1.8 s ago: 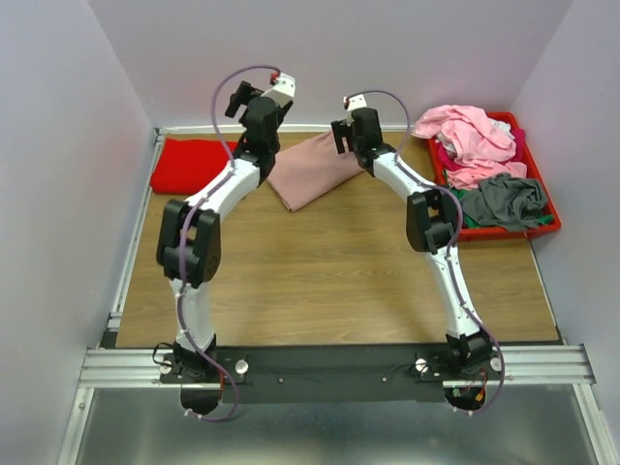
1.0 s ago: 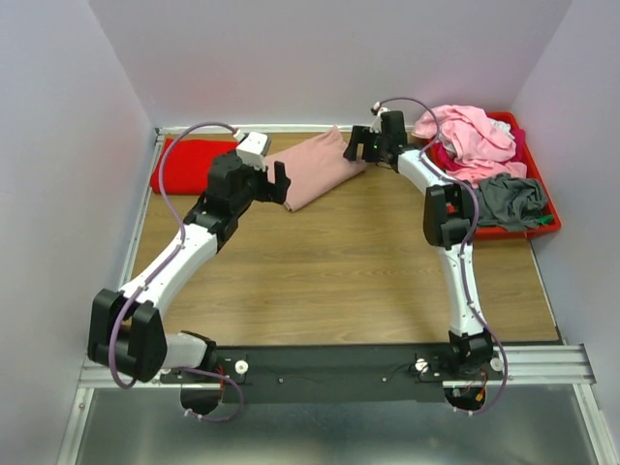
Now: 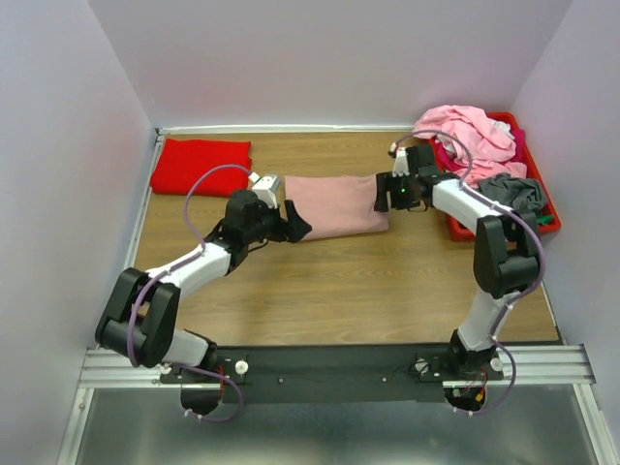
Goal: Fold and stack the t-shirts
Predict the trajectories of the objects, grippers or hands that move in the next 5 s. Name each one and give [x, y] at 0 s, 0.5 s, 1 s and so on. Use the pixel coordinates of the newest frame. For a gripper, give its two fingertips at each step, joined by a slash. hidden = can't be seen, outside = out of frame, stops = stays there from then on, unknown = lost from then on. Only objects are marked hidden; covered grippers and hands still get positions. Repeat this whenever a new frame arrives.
dusty pink t-shirt: [336, 205] [338, 206] [338, 206] [338, 206] [339, 206] [341, 203] [339, 201] [336, 201] [333, 200] [331, 199] [307, 190]
robot's left gripper: [292, 223]/[311, 226] [322, 221]/[322, 221] [317, 231]/[317, 231] [311, 224]/[313, 225] [315, 212]/[319, 213] [314, 227]/[317, 227] [289, 199]/[306, 202] [272, 206]/[288, 204] [283, 190]/[299, 186] [300, 196]/[300, 196] [268, 167]/[268, 167]
robot's right gripper: [376, 209]/[395, 206] [368, 217]/[368, 217] [380, 226]/[380, 226] [385, 220]/[385, 220] [373, 193]/[373, 193] [372, 177]/[373, 178] [371, 171]/[377, 172] [389, 173]/[410, 159] [386, 222]/[401, 205] [391, 219]/[407, 203] [394, 218]/[410, 203]

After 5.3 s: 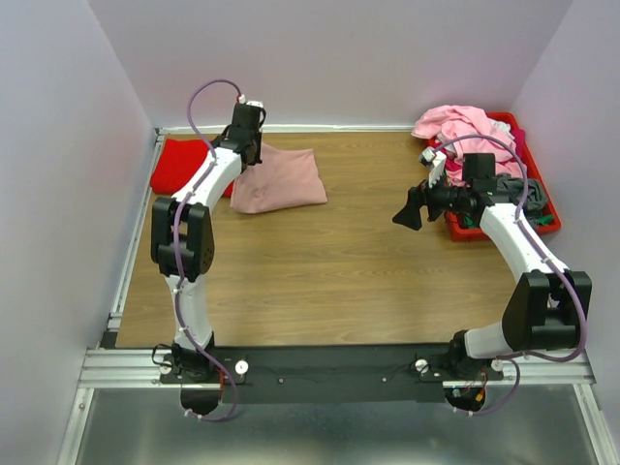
dusty pink t-shirt: [278, 179] [250, 166] [242, 161] [233, 157] [226, 154] [227, 157] [225, 159] [224, 159] [223, 157] [222, 158] [218, 155]
robot's left gripper: [246, 157]/[246, 157] [225, 134]/[225, 134] [217, 125]/[217, 125] [211, 120]/[211, 120] [205, 115]/[205, 115] [208, 127]/[208, 127] [208, 126]/[208, 126] [208, 120]/[208, 120] [212, 123]/[212, 123] [209, 124]/[209, 124] [207, 114]/[207, 114]

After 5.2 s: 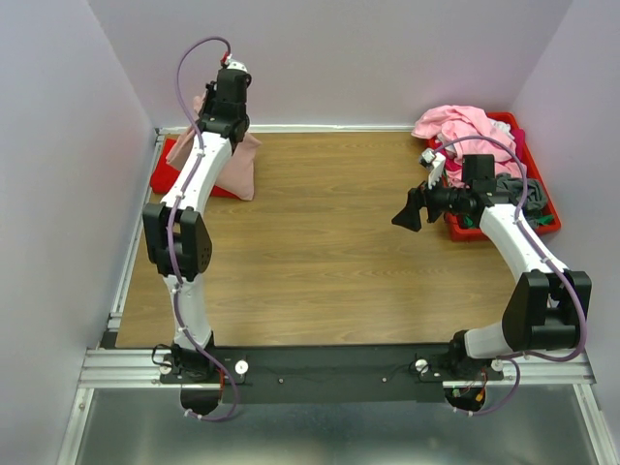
dusty pink t-shirt: [216, 154] [217, 144] [251, 137] [306, 147] [307, 185] [308, 222] [305, 227] [304, 229] [305, 231] [318, 241] [333, 252]
robot's left gripper: [200, 114]/[200, 114] [203, 103]/[203, 103] [239, 102]/[239, 102] [303, 102]/[303, 102] [307, 231]/[307, 231] [283, 219]/[283, 219] [272, 230]/[272, 230] [271, 233]/[271, 233] [269, 236]/[269, 236] [277, 238]/[277, 238] [301, 249]/[301, 249]
robot's right gripper: [393, 220]/[409, 204] [393, 220]/[409, 204] [393, 220]/[409, 204] [394, 219]/[411, 204] [401, 223]/[416, 207] [382, 243]/[391, 228] [356, 226]/[366, 216] [341, 224]/[353, 222] [347, 229]/[347, 229] [369, 233]/[369, 233] [387, 271]/[392, 268]

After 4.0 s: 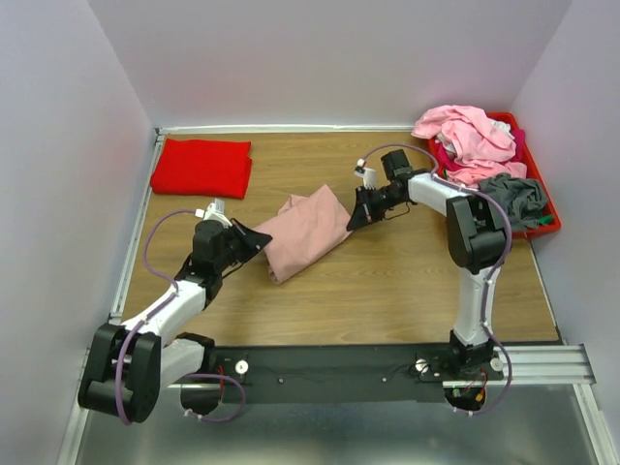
dusty pink t-shirt: [305, 232] [319, 242] [334, 252] [346, 263] [346, 264] [346, 264] [345, 262] [347, 263] [348, 274] [347, 290] [346, 289]
robot's left gripper: [269, 236]/[269, 236] [279, 239]/[279, 239] [302, 249]/[302, 249] [305, 254]/[305, 254] [301, 254]/[308, 254] [301, 253]/[312, 253] [305, 246]/[305, 246] [309, 243]/[309, 243] [308, 257]/[308, 257] [306, 286]/[309, 286] [279, 273]/[300, 270]
robot's right gripper: [348, 228]/[348, 228] [371, 238]/[371, 238] [387, 272]/[393, 268] [397, 254]/[412, 245] [377, 247]/[389, 247] [376, 244]/[380, 244] [377, 237]/[377, 237] [381, 233]/[381, 233] [389, 250]/[389, 250] [404, 279]/[405, 276] [390, 256]/[398, 249]

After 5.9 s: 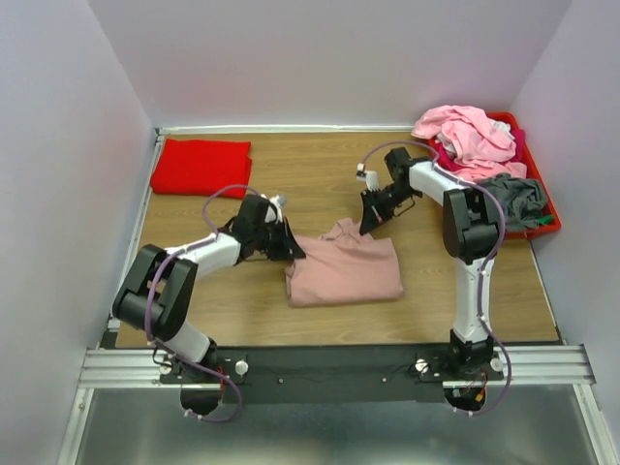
dusty pink t-shirt: [344, 267] [343, 214] [343, 214] [343, 214] [344, 215] [347, 234] [349, 241] stops
robot's left gripper: [304, 254]/[304, 254] [289, 194]/[305, 191] [286, 184]/[301, 184] [302, 192]/[310, 193] [307, 194]/[307, 194] [339, 267]/[339, 267] [312, 278]/[327, 286] [289, 247]/[303, 243] [292, 210]/[303, 209] [286, 200]/[299, 200] [294, 203]/[302, 203]
robot's right gripper: [361, 234]/[361, 234] [364, 184]/[377, 181] [373, 184]/[386, 182] [370, 198]/[378, 197] [375, 198]/[375, 198] [396, 253]/[397, 250] [420, 271]/[427, 252] [393, 235]/[405, 228] [388, 214]/[400, 209] stops

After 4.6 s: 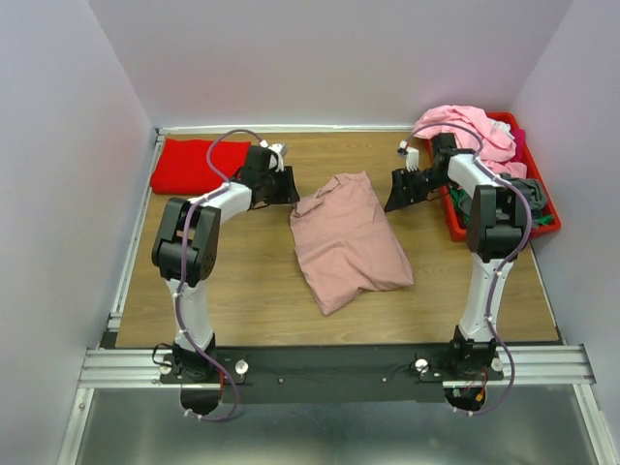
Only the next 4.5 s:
dusty pink t-shirt: [349, 241] [349, 241] [343, 236] [336, 229] [336, 229] [336, 229] [336, 229] [336, 229] [337, 232] [337, 235]
robot's left gripper: [287, 199]/[299, 198] [298, 202]/[298, 202] [287, 184]/[287, 184] [264, 178]/[280, 178] [270, 228]/[291, 227] [303, 288]/[316, 288] [310, 291]/[326, 290] [316, 290]/[330, 289] [314, 299]/[314, 299] [306, 304]/[309, 305]
robot's right gripper: [384, 210]/[396, 207] [384, 213]/[396, 210] [384, 218]/[396, 215] [388, 216]/[399, 211] [388, 234]/[397, 230] [385, 250]/[392, 247] [395, 261]/[403, 257] [396, 269]/[400, 267] [404, 264]/[404, 264] [411, 261]/[413, 260]

